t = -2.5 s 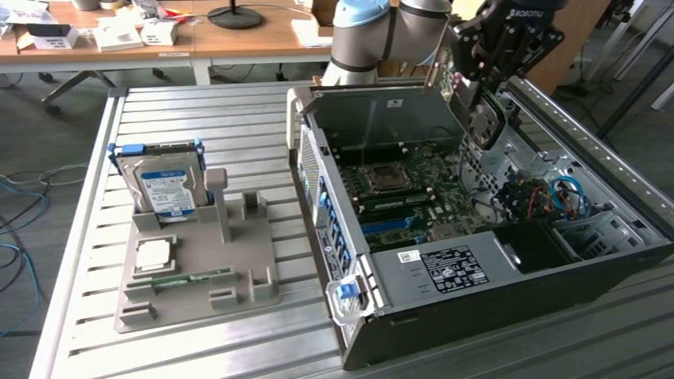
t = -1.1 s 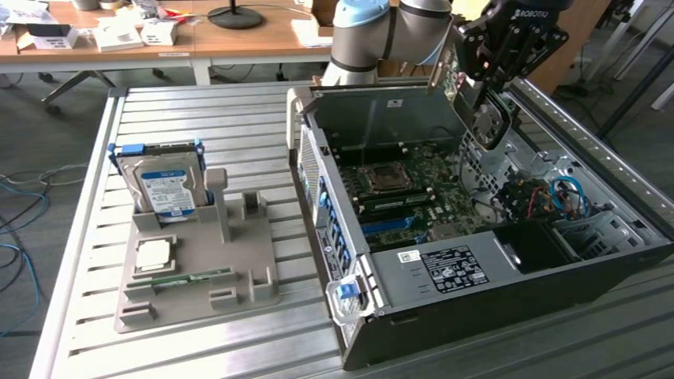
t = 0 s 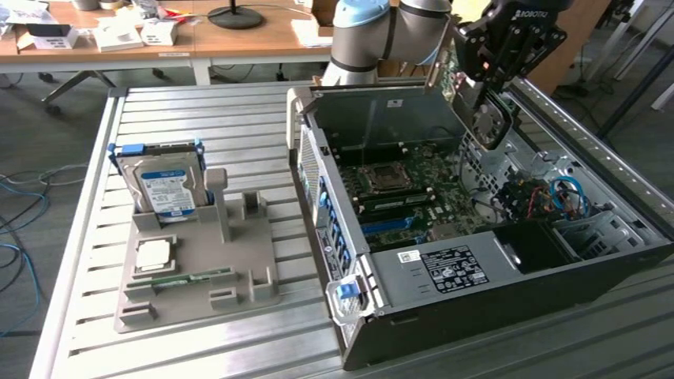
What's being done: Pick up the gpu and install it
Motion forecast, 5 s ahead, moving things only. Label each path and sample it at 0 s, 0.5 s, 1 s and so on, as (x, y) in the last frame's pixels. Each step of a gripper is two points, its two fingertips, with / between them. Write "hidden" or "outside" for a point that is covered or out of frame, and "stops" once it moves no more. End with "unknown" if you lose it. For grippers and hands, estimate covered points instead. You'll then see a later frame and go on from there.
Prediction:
graphics card with black fan: (470, 99) (468, 99) (467, 99) (465, 100) (464, 100) (463, 100) (462, 101) (460, 101) stops

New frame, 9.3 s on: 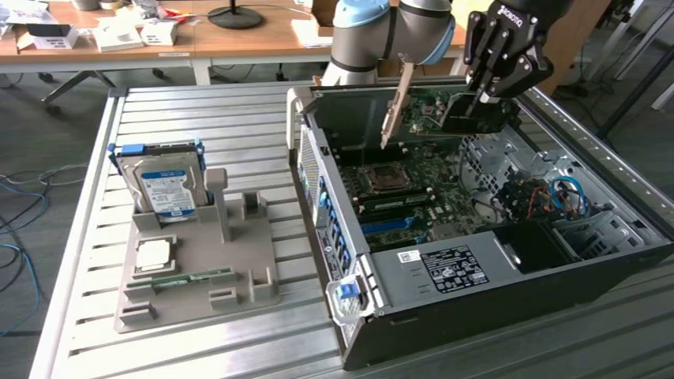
graphics card with black fan: (450, 111) (450, 111) (450, 112) (448, 113) (447, 115) (446, 117) (444, 119) (442, 123) (440, 127) stops
gripper: (465, 105)/(470, 113) (465, 105)/(470, 113) (464, 105)/(470, 113) (463, 106)/(468, 114) (461, 108)/(467, 116) (460, 110)/(466, 118) (459, 113)/(464, 121) (457, 116)/(462, 124) (455, 119)/(461, 127) stops

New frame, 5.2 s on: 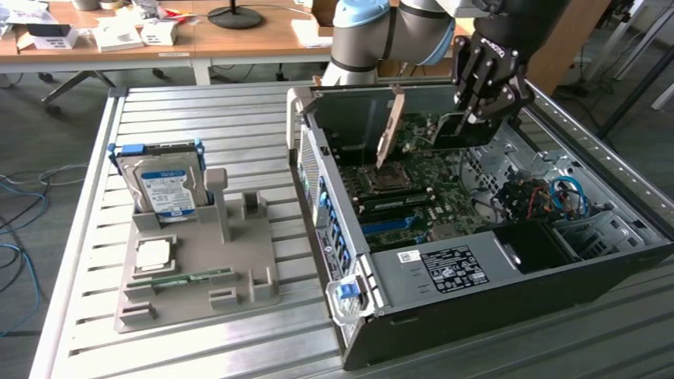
graphics card with black fan: (438, 131) (437, 132) (437, 133) (436, 136) (435, 138) (433, 140) (432, 142) (430, 146) (429, 149) (427, 152) (426, 155)
gripper: (454, 122)/(459, 131) (453, 123)/(459, 132) (452, 125)/(458, 134) (451, 127)/(457, 135) (451, 128)/(456, 137) (450, 130)/(456, 139) (449, 134)/(454, 142) (447, 138)/(452, 146) (445, 141)/(450, 150) (444, 144)/(449, 153) (443, 146)/(448, 155)

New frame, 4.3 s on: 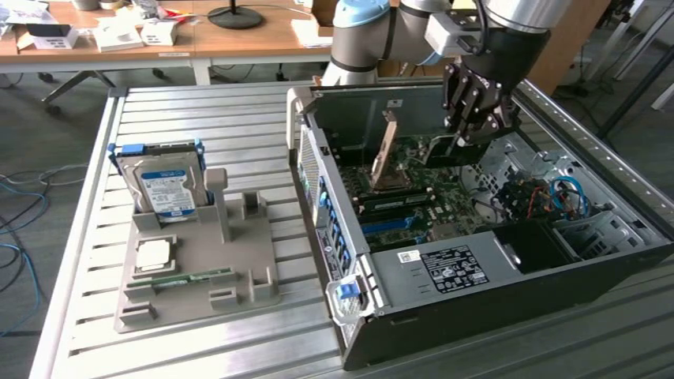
graphics card with black fan: (428, 152) (427, 154) (425, 156) (424, 158) (421, 164) (418, 170) (416, 175) (414, 178) (412, 182) (411, 185) (409, 189)
gripper: (444, 143)/(449, 151) (443, 146)/(448, 154) (442, 148)/(447, 156) (441, 150)/(446, 158) (435, 162)/(440, 170) (434, 165)/(438, 173) (433, 165)/(438, 173) (432, 169)/(436, 177) (429, 173)/(433, 181) (426, 177)/(430, 186) (424, 181)/(428, 189)

